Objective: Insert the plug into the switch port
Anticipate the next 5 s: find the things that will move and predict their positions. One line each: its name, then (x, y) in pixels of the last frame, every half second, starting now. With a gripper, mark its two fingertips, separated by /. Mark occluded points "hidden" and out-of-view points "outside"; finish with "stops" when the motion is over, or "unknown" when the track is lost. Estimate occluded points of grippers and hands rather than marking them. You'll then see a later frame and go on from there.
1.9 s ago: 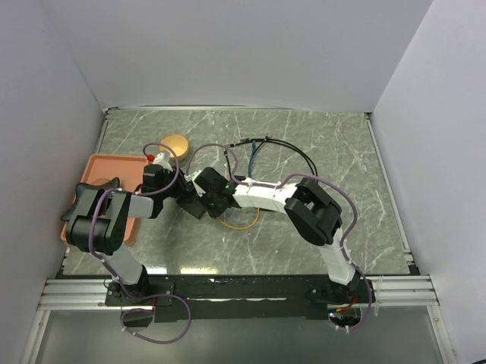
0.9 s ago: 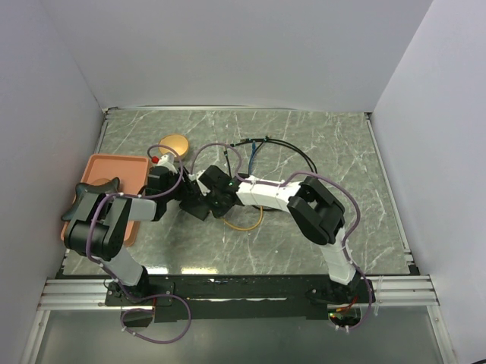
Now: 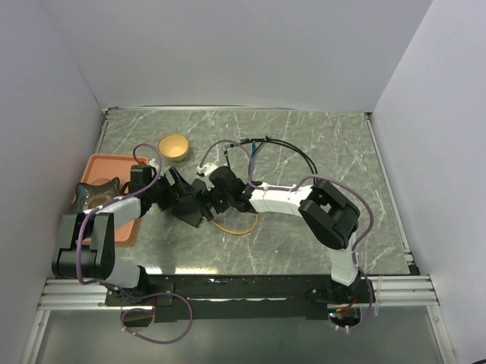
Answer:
blue ethernet cable: (273, 186) (273, 186) (273, 186) (273, 186) (274, 186) (275, 185) (278, 192) (275, 198) stops
robot's left gripper: (179, 201)/(195, 190) (170, 184)/(187, 174) (170, 194)/(185, 182) (170, 196)/(186, 184) (170, 196)/(186, 184) (170, 196)/(186, 184) (171, 196)/(187, 185) (173, 197)/(188, 186) stops
robot's right gripper: (203, 213)/(220, 199) (206, 186)/(227, 174) (235, 155)/(258, 151) (245, 162)/(258, 160) (248, 166)/(252, 165) (251, 169)/(251, 169) (256, 170)/(256, 170) (248, 204)/(261, 197) (232, 173)/(244, 167) (237, 183)/(244, 179) (242, 179)/(242, 179)

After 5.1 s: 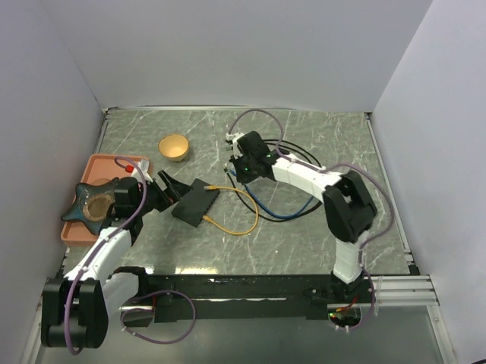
blue ethernet cable: (273, 199) (265, 205) (263, 206) (262, 207) (263, 206) (263, 206) (264, 208) (266, 210) stops
robot's left gripper: (178, 196)/(192, 187) (199, 192)/(210, 191) (210, 191)/(221, 191) (214, 188)/(224, 185) (215, 187)/(224, 184) (221, 181)/(221, 181) (221, 186)/(221, 186) (225, 189)/(225, 189) (227, 191)/(228, 191) (227, 189)/(227, 189) (215, 180)/(225, 185)
robot's right gripper: (239, 180)/(239, 180) (227, 195)/(227, 195) (224, 200)/(224, 200) (226, 199)/(226, 199) (228, 193)/(228, 193) (227, 195)/(230, 192) (229, 189)/(239, 176) (228, 197)/(230, 187) (227, 198)/(228, 193) stops

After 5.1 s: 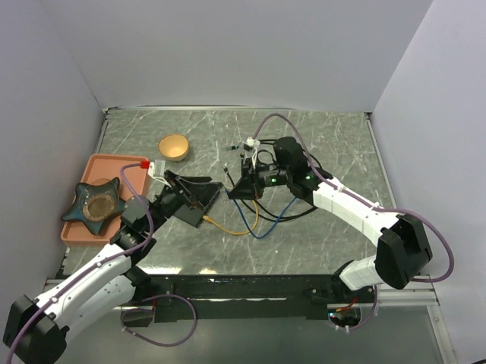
blue ethernet cable: (267, 212) (271, 220) (278, 227) (277, 230) (282, 230) (282, 233) (278, 236) (273, 239) stops
robot's left gripper: (210, 178)/(221, 182) (197, 181)/(213, 179) (195, 183)/(211, 179) (191, 182)/(210, 176) (174, 197)/(190, 187) (177, 202)/(191, 192) (180, 200)/(193, 191) stops
robot's right gripper: (228, 196)/(229, 194) (225, 206)/(226, 204) (229, 205)/(231, 203) (222, 207)/(223, 205) (223, 208)/(224, 206) (222, 216)/(224, 214) (222, 214)/(223, 212) (215, 213)/(216, 212) stops

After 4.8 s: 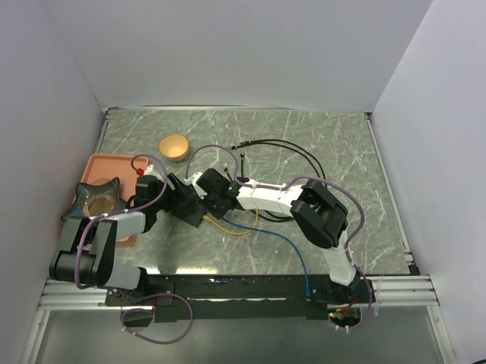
robot's left gripper: (181, 200)/(194, 191) (181, 200)/(194, 191) (182, 199)/(194, 191) (182, 197)/(194, 191) (181, 198)/(195, 192) (183, 198)/(195, 193) (186, 197)/(196, 194) (191, 194)/(199, 192) (189, 194)/(202, 191) (183, 201)/(201, 194) (170, 191)/(189, 183)
robot's right gripper: (214, 215)/(215, 213) (214, 214)/(215, 213) (213, 213)/(215, 211) (213, 213)/(214, 211) (212, 213)/(213, 211) (212, 213)/(213, 211) (214, 212)/(215, 210) (216, 209)/(217, 207) (216, 209)/(217, 207) (210, 211)/(215, 204) (208, 198)/(224, 180)

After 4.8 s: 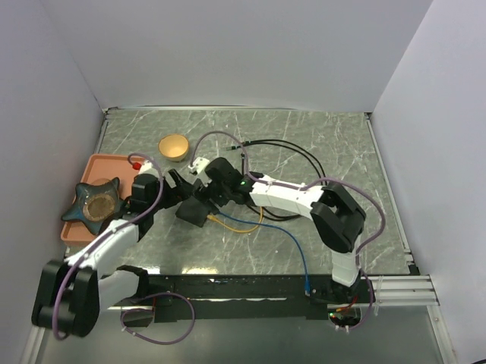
black cable: (276, 179) (276, 179) (276, 179) (276, 179) (276, 179) (278, 179) (289, 177) (290, 181) (283, 191) stops
robot's left gripper: (174, 195)/(193, 186) (166, 188)/(184, 180) (167, 188)/(185, 180) (170, 191)/(188, 183) (170, 191)/(188, 184) (170, 191)/(188, 183) (169, 191)/(187, 184) (174, 189)/(191, 183) (196, 192)/(207, 192) (209, 199)/(218, 200) (208, 190)/(218, 189)
robot's right gripper: (208, 206)/(221, 189) (222, 178)/(243, 164) (230, 167)/(251, 158) (224, 170)/(238, 163) (223, 176)/(232, 171) (229, 174)/(229, 174) (276, 154)/(276, 154) (258, 154)/(258, 154) (225, 208)/(225, 208) (221, 206)/(221, 206) (223, 204)/(223, 204)

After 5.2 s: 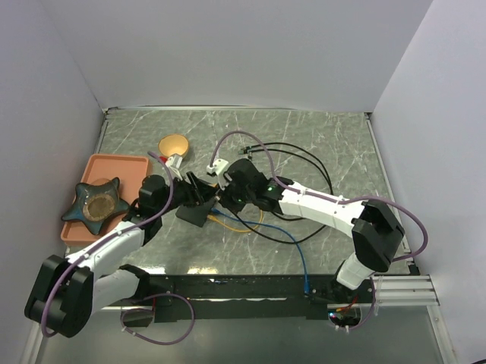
robot's left gripper: (210, 191)/(220, 190) (217, 193)/(224, 192) (222, 191)/(222, 190) (214, 192)/(214, 192) (215, 193)/(216, 194) (217, 194)/(217, 195) (216, 193)/(217, 193) (215, 191)/(215, 191) (207, 185)/(218, 193) (187, 185)/(204, 184) (182, 197)/(202, 190)
robot's right gripper: (224, 204)/(224, 204) (225, 200)/(225, 200) (223, 203)/(229, 196) (227, 200)/(234, 187) (220, 205)/(222, 196) (217, 202)/(218, 198) (216, 201)/(216, 200) (213, 199)/(213, 199) (219, 200)/(219, 200) (232, 203)/(232, 203) (236, 207)/(236, 207)

